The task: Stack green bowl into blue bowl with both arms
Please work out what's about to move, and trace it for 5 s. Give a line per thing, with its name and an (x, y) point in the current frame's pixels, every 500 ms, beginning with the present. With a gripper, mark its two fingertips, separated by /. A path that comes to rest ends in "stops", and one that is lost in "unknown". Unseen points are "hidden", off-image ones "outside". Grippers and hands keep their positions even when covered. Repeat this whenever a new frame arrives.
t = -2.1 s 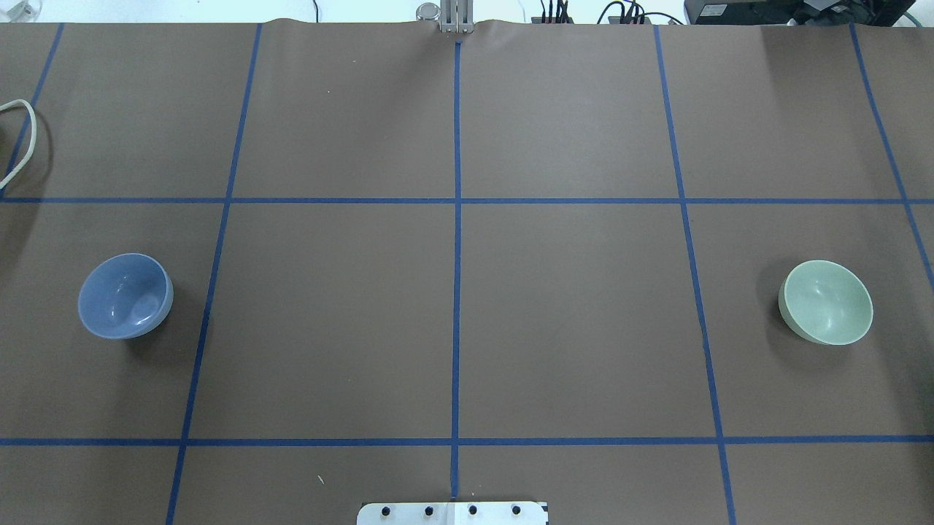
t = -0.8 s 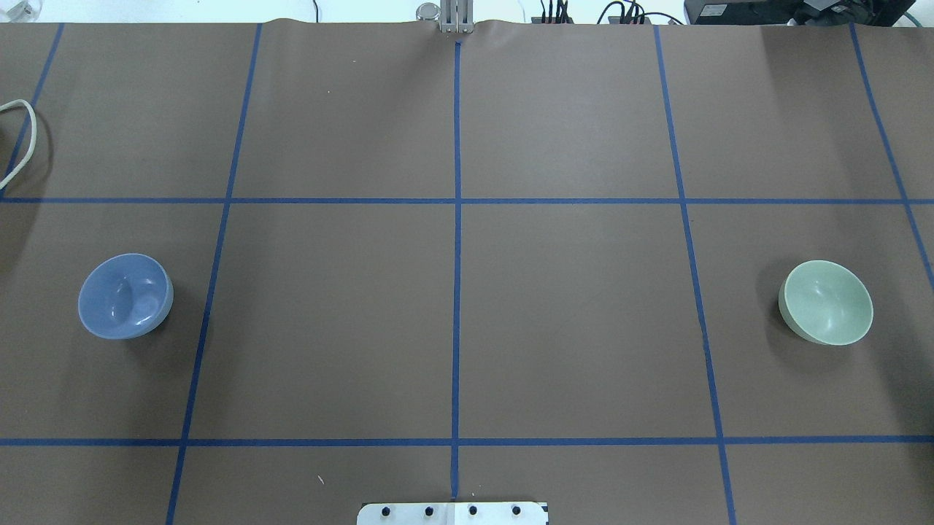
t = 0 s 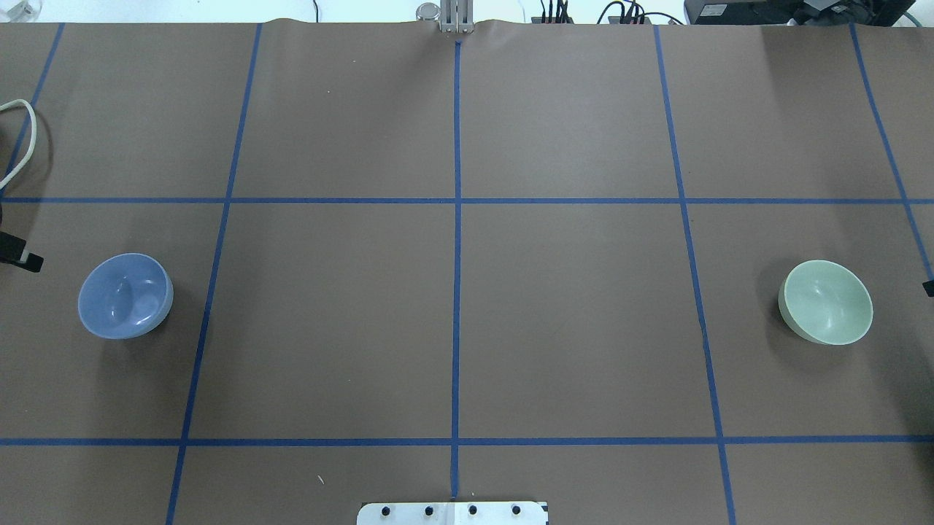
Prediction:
blue bowl: (126, 296) (126, 296) (126, 296) (126, 296) (126, 296) (126, 296) (126, 296) (126, 296) (132, 292) (140, 287) (149, 280)
robot's left gripper: outside/(33, 262) (29, 281)/(78, 280) (51, 288)/(96, 287) (62, 287)/(100, 285) (65, 292)/(101, 290) (72, 296)/(103, 295) (81, 297)/(108, 296) (86, 296)/(110, 295) (102, 293)/(104, 293) (106, 291)/(107, 291) (116, 285)/(118, 284)
robot's right gripper: (929, 287)/outside (919, 310)/outside (903, 316)/outside (873, 307)/(905, 297) (868, 306)/(895, 297) (863, 303)/(885, 296) (854, 298)/(872, 292) (848, 297)/(865, 292) (851, 295)/(857, 293) (851, 291)/(854, 290) (844, 280)/(846, 279)

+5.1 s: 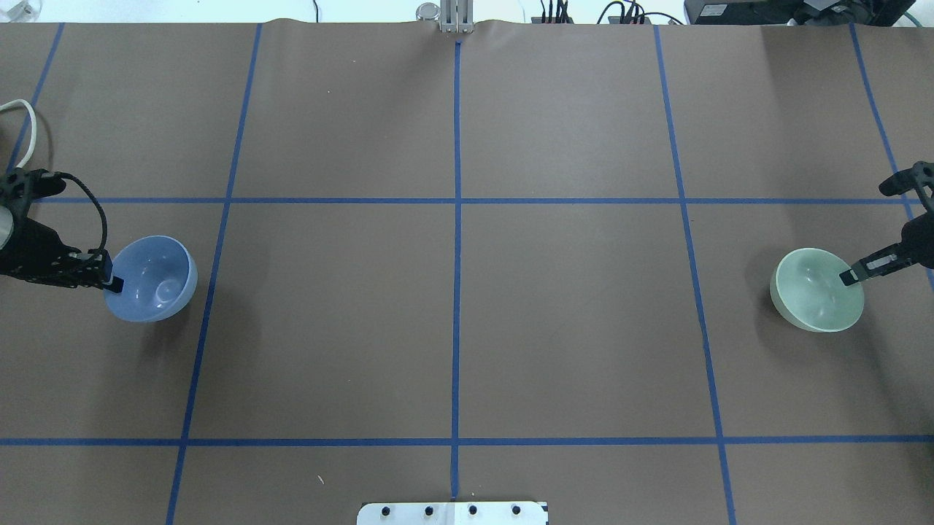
blue bowl: (150, 279) (175, 270) (234, 235) (339, 252) (411, 259) (438, 261) (449, 264) stops
green bowl: (817, 290) (810, 284) (794, 265) (747, 204) (673, 169) (601, 166) (551, 168) (511, 187) (480, 209) (461, 228) (456, 242)
robot's left gripper: (117, 285)/(119, 284) (137, 282)/(139, 281) (195, 246)/(197, 245) (296, 261)/(299, 260) (368, 275)/(370, 274) (399, 277)/(401, 276) (408, 278)/(410, 277) (395, 275)/(421, 267) (327, 246)/(377, 235) (282, 230)/(331, 223) (275, 227)/(324, 220)
robot's right gripper: (844, 279)/(845, 278) (838, 277)/(840, 276) (821, 256)/(823, 255) (782, 201)/(785, 200) (706, 166)/(708, 166) (640, 166)/(643, 167) (591, 172)/(594, 172) (551, 190)/(554, 190) (522, 218)/(525, 218) (498, 226)/(501, 226) (487, 249)/(490, 249)

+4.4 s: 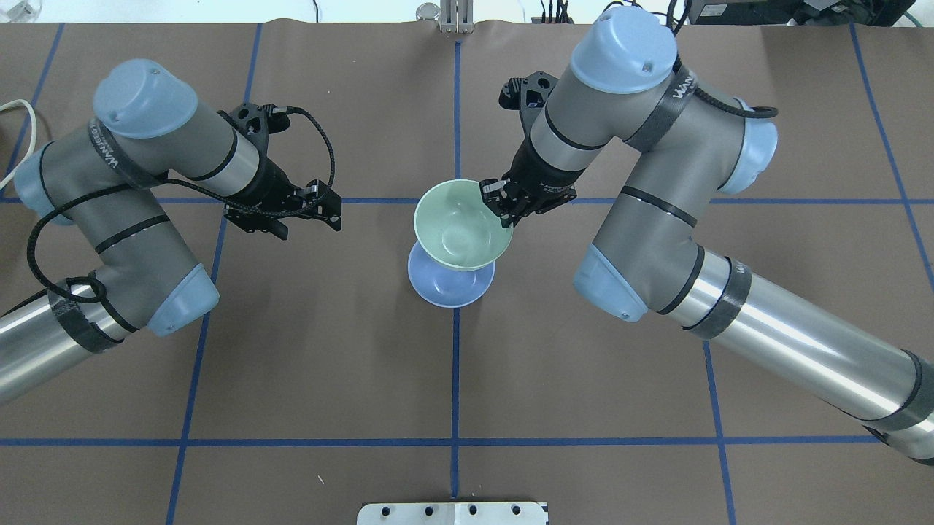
green bowl: (463, 225) (457, 238) (452, 252) (452, 260) stops
robot's left gripper: (288, 232)/(337, 224) (277, 228)/(325, 220) (271, 228)/(320, 220) (270, 228)/(319, 220) (270, 228)/(319, 220) (270, 227)/(318, 220) (238, 203)/(288, 197) (129, 158)/(180, 157) outside/(50, 177) outside outside
robot's right gripper: (505, 223)/(508, 223) (488, 244)/(491, 243) (488, 253)/(491, 253) (492, 252)/(495, 252) (486, 259)/(503, 256) (467, 241)/(520, 233) (526, 188)/(578, 182) (652, 159)/(704, 152) (811, 162)/(865, 151) outside outside

